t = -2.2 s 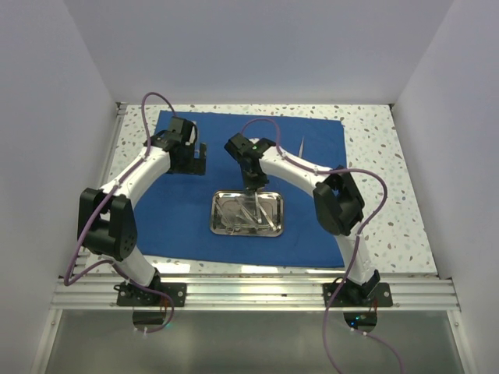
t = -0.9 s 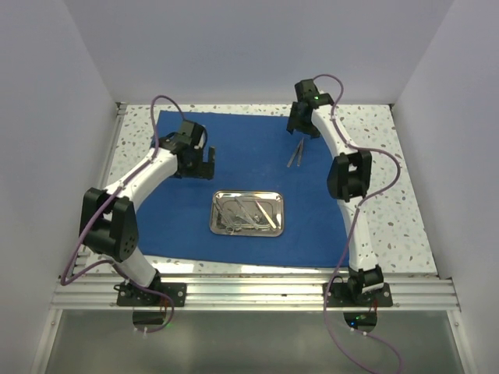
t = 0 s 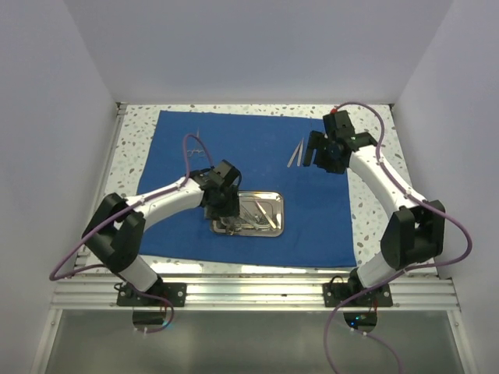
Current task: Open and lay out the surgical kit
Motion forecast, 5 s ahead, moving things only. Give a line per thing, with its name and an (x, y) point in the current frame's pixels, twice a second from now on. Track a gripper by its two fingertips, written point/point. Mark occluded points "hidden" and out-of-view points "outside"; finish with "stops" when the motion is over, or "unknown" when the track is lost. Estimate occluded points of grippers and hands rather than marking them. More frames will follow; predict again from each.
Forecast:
steel tweezers: (266, 214) (266, 214) (266, 214) (266, 214) (266, 214) (266, 214) (266, 214) (266, 214) (274, 202) (295, 163) (301, 153)
steel ring-handled scissors: (225, 217) (225, 217) (226, 218) (221, 205) (207, 151) (205, 140) stops
robot's left gripper: (219, 218)/(236, 216) (226, 217)/(237, 216) (232, 215)/(232, 215) (229, 204)/(229, 204) (206, 143)/(206, 143) (189, 137)/(212, 142) (176, 146)/(203, 147) (170, 158)/(197, 158) (171, 158)/(198, 158) (175, 157)/(202, 158) (205, 169)/(231, 171)
robot's right gripper: (306, 164)/(326, 169) (305, 169)/(326, 175) (306, 171)/(326, 176) (306, 171)/(326, 176) (301, 174)/(321, 179) (286, 181)/(308, 185) (254, 204)/(270, 202) (256, 206)/(270, 204) (265, 202)/(265, 202) (294, 148)/(294, 148) (300, 144)/(302, 145)

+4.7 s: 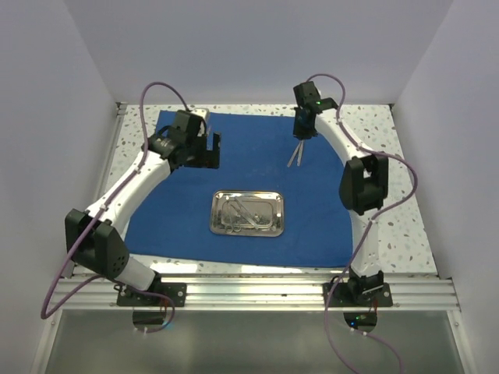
robot's left gripper: (190, 161)/(217, 163) (209, 173)/(235, 175) (225, 209)/(249, 211) (248, 220)/(272, 218) (246, 226)/(266, 223) (251, 228)/(256, 228) (250, 229)/(252, 229) (245, 234)/(247, 234) (248, 234)/(250, 234) (247, 233)/(253, 233) (244, 232)/(254, 234)
robot's right gripper: (300, 138)/(300, 138) (300, 143)/(311, 144) (306, 146)/(319, 149) (310, 171)/(323, 175) (311, 172)/(324, 175) (310, 173)/(322, 176) (309, 174)/(320, 177) stops

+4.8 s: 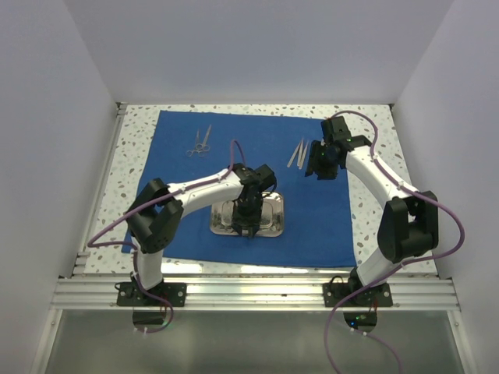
robot's left gripper: (242, 235)/(254, 235) (242, 226)/(251, 226) (246, 223)/(249, 223) (247, 224)/(252, 224) (241, 222)/(249, 223) (238, 216)/(246, 216) (235, 221)/(244, 222) (241, 230)/(249, 230) (249, 231)/(252, 231) (249, 233)/(249, 233) (229, 231)/(229, 231)

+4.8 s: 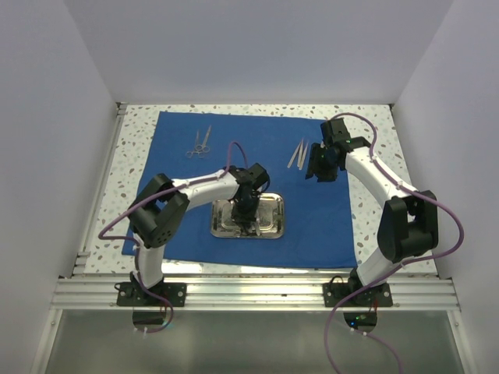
steel ring-handled scissors: (235, 221) (234, 220) (232, 219) (232, 219) (232, 219) (232, 219) (232, 219) (232, 219) (230, 211) (229, 203) (217, 175)
robot's left gripper: (247, 232)/(247, 232) (226, 216)/(226, 216) (225, 193)/(225, 193) (207, 138)/(208, 138) (216, 192)/(229, 196) (230, 189)/(240, 190) (224, 195)/(233, 195) (227, 197)/(232, 197) (229, 195)/(229, 195) (229, 179)/(229, 179) (209, 144)/(209, 144)

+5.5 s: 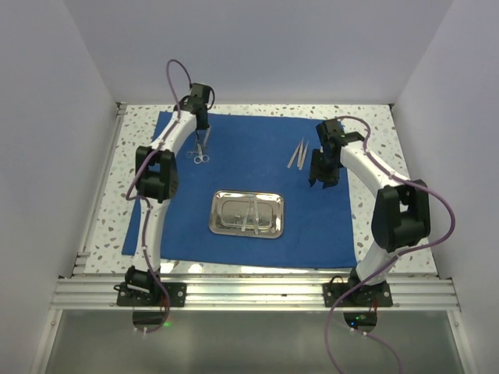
flat steel scalpel handle: (246, 217) (246, 217) (246, 217) (246, 217) (242, 215) (244, 205) (244, 181) (236, 157) (233, 153) stops
flat steel scalpel handle: (256, 217) (256, 217) (256, 217) (254, 217) (252, 214) (247, 210) stops
robot's left gripper: (195, 128)/(200, 128) (198, 135)/(221, 136) (233, 199)/(253, 203) (240, 198)/(251, 200) (247, 200)/(247, 200) (252, 183)/(252, 183) (252, 175)/(252, 175) (237, 143)/(237, 143) (227, 139)/(249, 141) (241, 187)/(254, 189) (240, 198)/(253, 200)
robot's right gripper: (312, 185)/(323, 187) (299, 184)/(309, 185) (295, 192)/(305, 193) (297, 193)/(308, 194) (298, 194)/(309, 195) (298, 196)/(309, 197) (299, 196)/(309, 197) (301, 202)/(312, 202) (302, 204)/(313, 205) (298, 205)/(308, 206) (298, 206)/(309, 207)

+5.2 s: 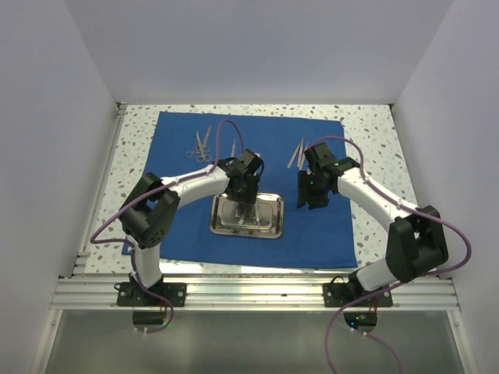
flat steel scalpel handle: (246, 209) (245, 204) (247, 189) (243, 160) (237, 152) stops
slim steel scalpel handle: (256, 210) (256, 210) (256, 210) (256, 210) (256, 210) (256, 210) (256, 211) (255, 207) (252, 195) (234, 160) (233, 153)
robot's left gripper: (240, 200)/(253, 203) (245, 198)/(251, 199) (251, 184)/(251, 184) (243, 143)/(243, 143) (228, 146)/(246, 147) (249, 186)/(265, 189) (251, 198)/(261, 199) (256, 200)/(256, 200) (257, 180)/(257, 180) (233, 145)/(233, 145) (226, 133)/(248, 135)

